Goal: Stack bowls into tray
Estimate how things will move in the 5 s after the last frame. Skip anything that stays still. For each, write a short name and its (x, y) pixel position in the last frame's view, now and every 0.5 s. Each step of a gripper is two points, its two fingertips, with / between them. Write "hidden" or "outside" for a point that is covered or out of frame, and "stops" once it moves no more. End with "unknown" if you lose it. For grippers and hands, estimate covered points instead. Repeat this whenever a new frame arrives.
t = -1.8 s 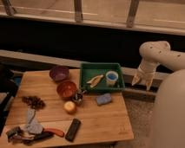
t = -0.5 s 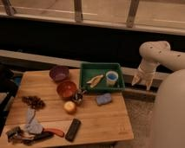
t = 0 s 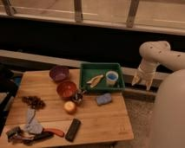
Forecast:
robot's right gripper: (135, 84)/(151, 89) (131, 81)/(147, 85) (116, 75)/(132, 77) (93, 73)/(108, 72) (90, 73)/(105, 72) (87, 77)/(102, 76) (73, 83)/(86, 79) (66, 84)/(78, 79) (66, 84)/(78, 79) (64, 83)/(76, 79) (68, 83)/(78, 78)

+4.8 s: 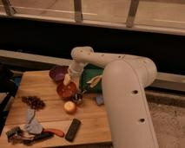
red bowl: (67, 90) (67, 90) (66, 91) (61, 92) (59, 83) (56, 75) (53, 70) (51, 68) (52, 68) (57, 67) (59, 70)
robot's right gripper: (66, 84)/(77, 79) (68, 84)/(78, 79) (67, 87)/(74, 84) (69, 87)/(70, 87) (68, 79)/(69, 79) (67, 68)/(68, 68) (62, 65)/(63, 65) (63, 65)/(64, 65) (61, 66)/(64, 66) (66, 63)/(71, 63) (63, 68)/(75, 67)

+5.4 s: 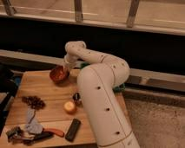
red bowl: (59, 74) (60, 74) (60, 74) (60, 74) (58, 74) (55, 75) (55, 62) (66, 56) (78, 52) (87, 52) (97, 52)
purple bowl: (60, 75) (60, 75) (60, 75) (60, 75) (58, 75) (55, 76) (55, 62) (66, 57) (77, 52) (87, 52) (97, 52)
robot's right gripper: (62, 70)/(75, 69) (61, 70)/(73, 69) (62, 71)/(74, 70) (63, 74)/(76, 73) (63, 78)/(70, 77) (66, 74)/(67, 74) (67, 61)/(68, 61) (82, 53)/(83, 53) (87, 53)/(88, 53) (95, 52)/(96, 52) (109, 54)/(110, 54)

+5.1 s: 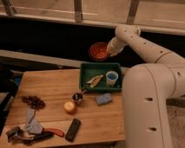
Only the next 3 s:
red bowl: (99, 52) (103, 54) (103, 57) (103, 59) (104, 62) (105, 66) (106, 69)
purple bowl: (99, 52) (102, 55) (103, 58) (102, 60) (103, 63) (105, 67) (106, 69)
robot's right gripper: (110, 54)/(111, 54) (114, 57)/(115, 58) (115, 62)/(115, 62) (112, 63)/(116, 65) (109, 62)/(116, 65) (110, 63)/(117, 66) (114, 67)/(120, 70)

